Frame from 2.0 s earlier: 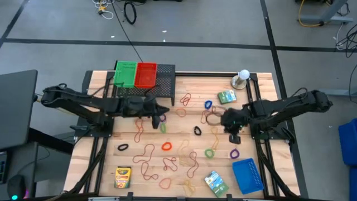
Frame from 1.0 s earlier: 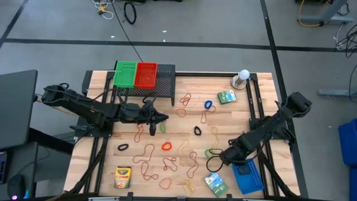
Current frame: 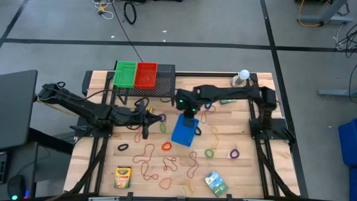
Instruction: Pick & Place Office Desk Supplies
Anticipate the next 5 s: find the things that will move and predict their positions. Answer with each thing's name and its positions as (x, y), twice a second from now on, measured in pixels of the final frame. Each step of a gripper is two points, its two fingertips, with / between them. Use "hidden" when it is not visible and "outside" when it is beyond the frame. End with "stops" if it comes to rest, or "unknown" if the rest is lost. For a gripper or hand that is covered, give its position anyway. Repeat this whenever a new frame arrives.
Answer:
blue plastic basket: (185, 130) (176, 129) (175, 129) (174, 129) (174, 129) (174, 129) (174, 129) (182, 125) (182, 90) (176, 79) (169, 77)
robot's left gripper: (162, 119)/(162, 119) (160, 123)/(160, 123) (160, 126)/(160, 126) (164, 128)/(164, 129) (163, 129)/(163, 130) (172, 135)/(172, 141) (171, 138)/(171, 143) (179, 139)/(179, 139) (185, 99)/(185, 100) (173, 90)/(173, 90) (170, 88)/(170, 88)
robot's right gripper: (183, 117)/(183, 117) (175, 116)/(175, 115) (176, 115)/(177, 110) (184, 109)/(184, 109) (201, 106)/(201, 106) (205, 109)/(205, 108) (204, 112)/(204, 111) stops

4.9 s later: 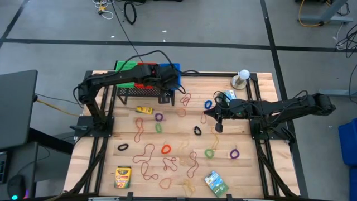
robot's left gripper: (170, 88)/(170, 88) (168, 87)/(168, 89) (166, 83)/(167, 87) (165, 83)/(166, 87) (166, 81)/(168, 84) (172, 98)/(172, 98) (163, 113)/(163, 113) (160, 108)/(160, 109) (161, 106)/(161, 107) (159, 102)/(160, 102) (160, 103)/(160, 104)
robot's right gripper: (204, 113)/(204, 112) (204, 113)/(204, 112) (204, 113)/(204, 112) (203, 112)/(203, 112) (203, 113)/(203, 112) (203, 110)/(203, 109) (206, 112)/(206, 112) (211, 119)/(212, 118) (220, 131)/(223, 127) (217, 139)/(220, 135) (217, 137)/(220, 135)

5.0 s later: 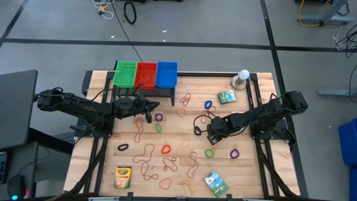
robot's left gripper: (160, 103)/(160, 104) (160, 104)/(160, 104) (160, 104)/(160, 104) (161, 109)/(161, 109) (153, 122)/(153, 122) (138, 128)/(140, 131) (140, 127)/(141, 129) (143, 129)/(144, 129) (146, 109)/(146, 109) (129, 75)/(129, 75) (127, 72)/(128, 72)
robot's right gripper: (217, 137)/(220, 135) (217, 134)/(217, 134) (210, 133)/(210, 132) (205, 131)/(208, 129) (206, 128)/(206, 128) (203, 123)/(203, 123) (201, 121)/(201, 120) stops

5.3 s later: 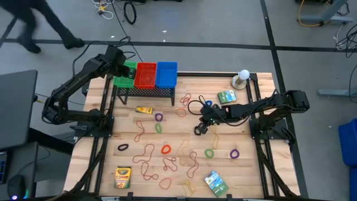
robot's left gripper: (129, 72)/(130, 72) (126, 71)/(130, 72) (125, 70)/(130, 74) (126, 69)/(129, 75) (123, 68)/(126, 72) (133, 80)/(133, 80) (157, 96)/(157, 96) (162, 97)/(162, 97) stops
robot's right gripper: (199, 120)/(200, 119) (200, 119)/(200, 119) (200, 119)/(200, 119) (200, 119)/(200, 119) (199, 120)/(200, 120) (202, 114)/(202, 114) (210, 107)/(210, 107) (232, 92)/(232, 92) (227, 95)/(229, 95) (231, 92)/(236, 93) (231, 96)/(235, 97)

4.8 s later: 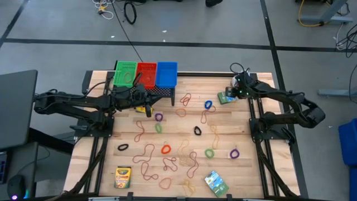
green and blue box: (226, 97) (225, 97) (223, 99) (222, 102) (221, 105) (221, 105) (220, 104) (221, 104) (215, 107) (200, 114) (192, 120)
robot's right gripper: (231, 95)/(235, 95) (231, 97)/(232, 98) (230, 99)/(231, 100) (227, 106)/(227, 106) (220, 112)/(225, 110) (221, 113)/(222, 107) (226, 114)/(225, 108) (224, 113)/(224, 110) (216, 109)/(216, 109) (200, 113)/(200, 113) (186, 125)/(186, 125)

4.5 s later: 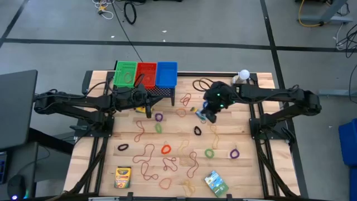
green and blue box: (200, 114) (192, 120) (185, 126) (184, 127) (186, 126) stops
robot's left gripper: (163, 97)/(163, 97) (163, 97)/(163, 98) (163, 97)/(163, 98) (163, 98)/(163, 98) (163, 99)/(163, 99) (164, 104)/(164, 104) (176, 112)/(176, 113) (187, 119)/(184, 125) (190, 121)/(185, 130) (189, 120)/(185, 128) (187, 120)/(185, 124)
robot's right gripper: (200, 113)/(200, 113) (186, 125)/(186, 125) (184, 124)/(185, 124) (184, 124)/(186, 123) (185, 117)/(189, 115) (196, 119)/(196, 118) (206, 119)/(206, 118) (210, 119)/(210, 119) stops

